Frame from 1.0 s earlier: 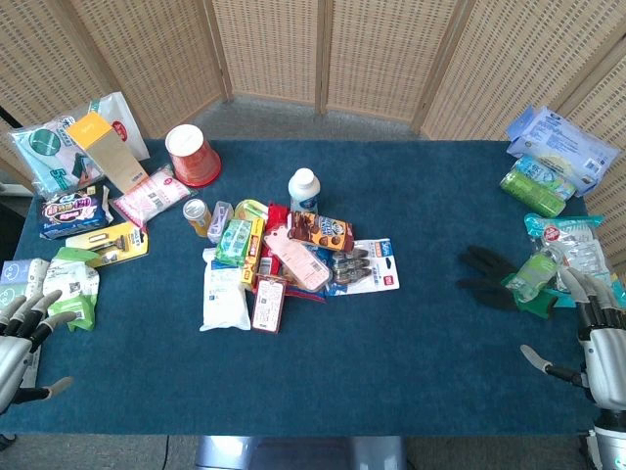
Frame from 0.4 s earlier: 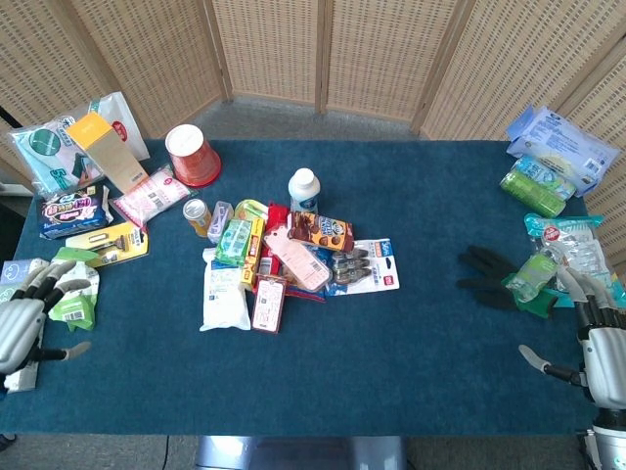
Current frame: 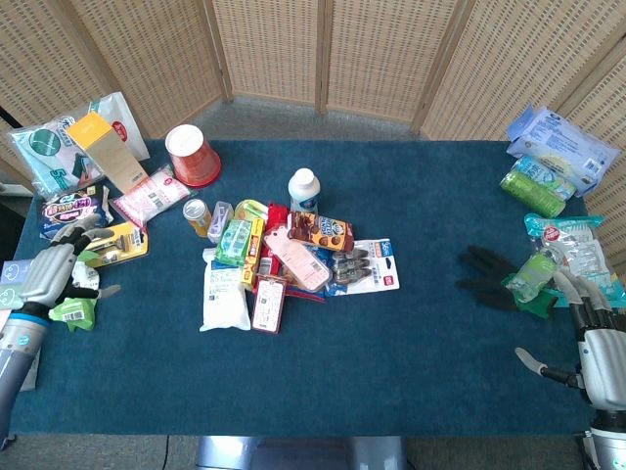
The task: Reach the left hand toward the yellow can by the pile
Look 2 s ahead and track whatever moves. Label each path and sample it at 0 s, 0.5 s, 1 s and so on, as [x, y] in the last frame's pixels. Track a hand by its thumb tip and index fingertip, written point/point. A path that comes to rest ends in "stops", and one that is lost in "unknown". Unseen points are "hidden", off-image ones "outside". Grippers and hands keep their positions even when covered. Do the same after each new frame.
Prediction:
left hand: [119, 287]/[113, 233] [166, 255]/[156, 195] [190, 245]/[181, 184] [193, 238]/[191, 192] [192, 230]/[192, 190]
right hand: [516, 350]/[555, 273] [517, 349]/[558, 272] [524, 346]/[566, 269] [530, 344]/[576, 267] [530, 345]/[577, 268]

